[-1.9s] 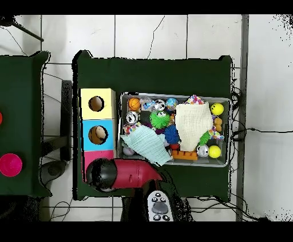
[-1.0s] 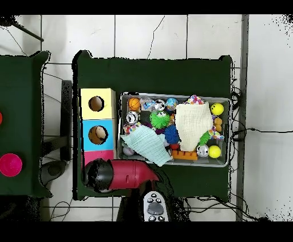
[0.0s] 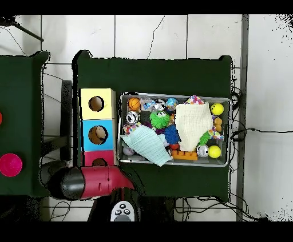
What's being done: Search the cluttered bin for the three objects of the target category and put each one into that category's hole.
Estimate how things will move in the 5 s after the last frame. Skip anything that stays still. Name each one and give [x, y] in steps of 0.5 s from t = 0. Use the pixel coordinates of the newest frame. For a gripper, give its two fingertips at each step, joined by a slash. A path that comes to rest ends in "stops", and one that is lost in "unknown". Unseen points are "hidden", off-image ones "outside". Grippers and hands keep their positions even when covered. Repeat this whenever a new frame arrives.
gripper: [92, 174]/[92, 174] [105, 165]/[105, 165] [110, 157]/[110, 157] [110, 157]/[110, 157] [110, 157]/[110, 157] [103, 161]/[103, 161] [80, 181]/[80, 181] [77, 181]/[77, 181] [103, 163]/[103, 163] [121, 158]/[121, 158] [130, 162]/[130, 162]

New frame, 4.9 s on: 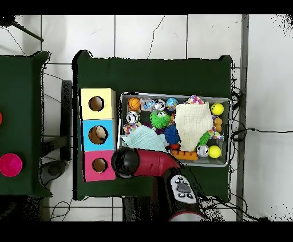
gripper: [129, 161]/[129, 161] [129, 164]/[129, 164] [128, 163]/[128, 163] [127, 164]/[127, 164] [127, 163]/[127, 163] [128, 155]/[128, 155] [129, 151]/[129, 151] [129, 144]/[129, 144] [128, 134]/[128, 134] [131, 128]/[131, 128] [132, 125]/[132, 125]

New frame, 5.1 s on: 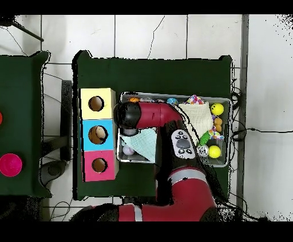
gripper: [132, 124]/[132, 124] [133, 122]/[133, 122] [135, 117]/[135, 117] [135, 116]/[135, 116] [142, 113]/[142, 113] [157, 110]/[157, 110] [163, 111]/[163, 111] [155, 114]/[155, 114] [152, 115]/[152, 115] [159, 113]/[159, 113] [172, 112]/[172, 112]

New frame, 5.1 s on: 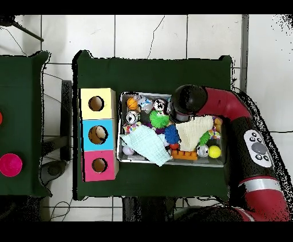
gripper: [173, 112]/[173, 112] [172, 114]/[172, 114] [171, 112]/[171, 112] [176, 114]/[176, 114] [192, 118]/[192, 118] [200, 126]/[200, 126] [189, 130]/[189, 130] [181, 126]/[181, 126] [181, 118]/[181, 118] [184, 116]/[184, 116] [194, 114]/[194, 114]

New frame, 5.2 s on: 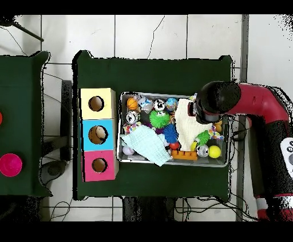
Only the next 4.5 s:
gripper: [197, 112]/[197, 112] [192, 103]/[192, 103] [180, 100]/[180, 100] [176, 98]/[176, 98] [182, 96]/[182, 96] [186, 93]/[186, 93] [193, 91]/[193, 91] [200, 92]/[200, 92] [199, 99]/[199, 99] [193, 108]/[193, 108]

